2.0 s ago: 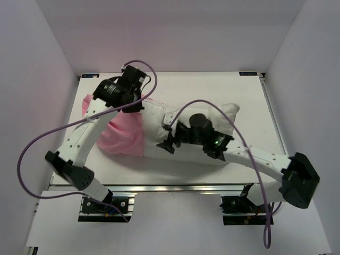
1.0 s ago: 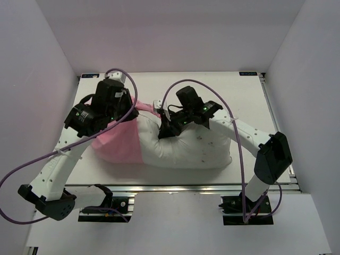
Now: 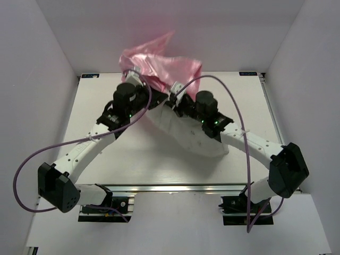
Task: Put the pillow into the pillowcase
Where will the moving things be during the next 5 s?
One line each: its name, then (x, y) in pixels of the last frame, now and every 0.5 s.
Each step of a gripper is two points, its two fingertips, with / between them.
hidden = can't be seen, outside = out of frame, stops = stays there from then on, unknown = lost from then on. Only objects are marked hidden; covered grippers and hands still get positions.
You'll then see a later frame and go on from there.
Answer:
white pillow: (182, 121) (180, 130) (178, 147) (178, 151) (178, 153) (178, 155) (176, 154) (180, 124) (188, 93) (184, 111) (183, 113)
pink satin pillowcase: (159, 69) (141, 96) (136, 109) (131, 117) (127, 124) (125, 129) (125, 127) (130, 111) (133, 88) (130, 96) (130, 97)
robot's left gripper: (168, 95)/(168, 95) (149, 123)/(149, 123) (138, 142)/(141, 139) (139, 116)/(150, 114) (154, 98)/(171, 101) (144, 99)/(159, 105) (149, 115)/(149, 115) (169, 95)/(169, 95) (175, 108)/(175, 108) (172, 110)/(172, 110) (176, 109)/(176, 109)
robot's right gripper: (164, 100)/(164, 100) (158, 118)/(162, 109) (174, 115)/(179, 97) (183, 119)/(191, 107) (183, 128)/(191, 116) (183, 134)/(191, 124) (172, 136)/(178, 130) (164, 115)/(164, 115) (167, 91)/(167, 91) (188, 96)/(197, 87) (220, 103)/(235, 104)

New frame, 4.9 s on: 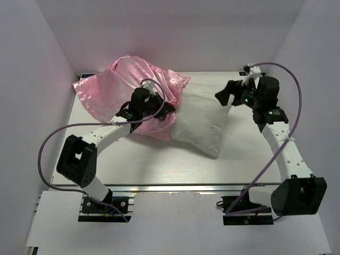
white pillow: (183, 113) (182, 111) (178, 98) (205, 68) (181, 75) (137, 103) (129, 115) (130, 119) stops
pink satin pillowcase: (130, 97) (131, 97) (131, 95) (162, 88) (174, 100) (164, 106) (157, 99) stops
robot's left gripper: (175, 110)/(175, 110) (179, 106)/(179, 106) (189, 82)/(189, 82) (200, 47)/(200, 47) (177, 55)/(177, 55) (124, 134)/(124, 134) (120, 142)/(120, 142) stops
robot's right gripper: (215, 94)/(230, 91) (208, 118)/(216, 121) (188, 93)/(188, 93) (204, 43)/(204, 43) (164, 43)/(164, 42) (114, 135)/(114, 134) (150, 127)/(146, 105) (157, 98)/(164, 84) (156, 94)/(164, 82) (157, 81)/(165, 68) (161, 89)/(169, 78)

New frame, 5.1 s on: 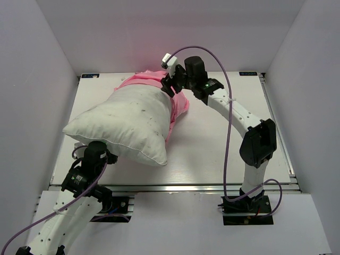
white pillow: (129, 119) (129, 119) (129, 119) (127, 114) (120, 99) (132, 95) (135, 107) (137, 121) (139, 133) (139, 132) (134, 101)
pink satin pillowcase: (158, 100) (158, 100) (158, 100) (157, 98) (167, 106) (177, 117) (181, 120) (183, 122) (186, 123) (186, 123) (181, 114)
robot's left gripper: (119, 143)/(119, 143) (119, 143)/(119, 143) (119, 142)/(119, 142) (120, 141)/(120, 141) (111, 116)/(111, 116) (109, 113)/(109, 113) (121, 138)/(121, 138) (123, 137)/(123, 137) (123, 137)/(123, 137) (122, 137)/(122, 137) (121, 99)/(121, 99)
robot's right gripper: (161, 89)/(168, 78) (163, 92)/(167, 85) (160, 91)/(164, 85) (158, 83)/(158, 83) (159, 77)/(159, 77) (182, 82)/(182, 82) (191, 122)/(191, 122) (182, 109)/(188, 103) (180, 102)/(186, 96) (185, 99)/(187, 96) (160, 80)/(160, 80)

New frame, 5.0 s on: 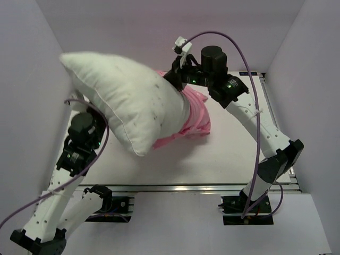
white pillow: (133, 102) (162, 76) (184, 50) (153, 85) (162, 75) (164, 99) (163, 115) (157, 122) (154, 125) (153, 125) (164, 118)
pink satin pillowcase: (182, 114) (166, 103) (190, 97) (116, 151) (193, 104) (205, 124) (211, 136) (209, 138) (207, 137) (207, 136) (205, 137)
robot's left gripper: (121, 99)/(121, 99) (126, 84)/(126, 84) (124, 55)/(124, 55) (130, 66)/(130, 66) (138, 82)/(138, 82) (141, 106)/(141, 106) (140, 134)/(140, 134) (139, 142)/(139, 142) (137, 142)/(137, 142) (137, 141)/(137, 141) (135, 139)/(135, 139)
robot's right gripper: (160, 80)/(160, 80) (196, 50)/(196, 50) (187, 43)/(187, 43) (149, 111)/(149, 111) (199, 70)/(199, 70) (203, 89)/(203, 89) (211, 102)/(211, 102) (165, 94)/(165, 94) (150, 87)/(158, 71) (135, 122)/(140, 106) (154, 105)/(154, 105)

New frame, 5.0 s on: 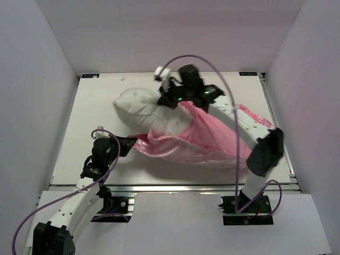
white pillow: (165, 118) (162, 121) (167, 109) (169, 108) (171, 106) (177, 84) (182, 62) (188, 39) (189, 41) (179, 48) (154, 53)
pink satin pillowcase: (205, 137) (220, 144) (219, 143) (219, 142) (220, 142) (211, 125) (201, 107) (192, 89) (189, 90) (182, 99) (154, 116)
robot's left gripper: (135, 138)/(135, 138) (143, 115)/(143, 115) (148, 100)/(148, 100) (151, 98)/(151, 98) (152, 97)/(152, 97) (150, 91)/(150, 91) (123, 44)/(123, 44) (127, 54)/(127, 54) (125, 49)/(125, 49) (120, 44)/(120, 44) (124, 43)/(124, 43)
robot's right gripper: (158, 102)/(158, 102) (176, 132)/(176, 132) (181, 125)/(186, 102) (196, 97)/(211, 87) (205, 102)/(214, 97) (207, 96)/(207, 96) (169, 62)/(169, 62) (223, 39)/(223, 39) (193, 50)/(193, 50) (153, 85)/(153, 85) (180, 59)/(180, 59)

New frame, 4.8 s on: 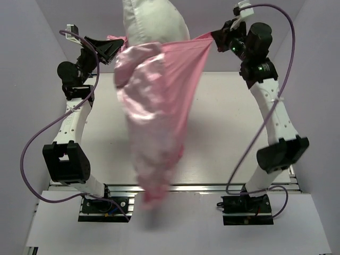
white pillow: (154, 48) (154, 60) (153, 53) (145, 59) (134, 77) (135, 77) (129, 77) (145, 67) (181, 40) (160, 49) (148, 54)
pink satin pillowcase: (157, 106) (150, 128) (147, 119) (142, 114) (143, 116) (151, 110) (143, 111) (170, 104) (181, 89) (171, 85) (166, 82)
robot's left gripper: (123, 40)/(123, 40) (123, 42)/(123, 42) (124, 38)/(124, 38) (122, 33)/(122, 33) (124, 31)/(124, 31) (125, 31)/(125, 31) (130, 28)/(130, 28) (130, 22)/(130, 22) (132, 24)/(132, 24) (133, 23)/(133, 23) (134, 21)/(134, 21)
robot's right gripper: (211, 32)/(211, 32) (163, 71)/(163, 71) (142, 96)/(142, 96) (201, 41)/(201, 41) (210, 25)/(210, 25) (153, 78)/(153, 78) (135, 93)/(135, 93) (180, 46)/(180, 46) (210, 18)/(210, 18) (167, 46)/(167, 46) (134, 77)/(134, 77)

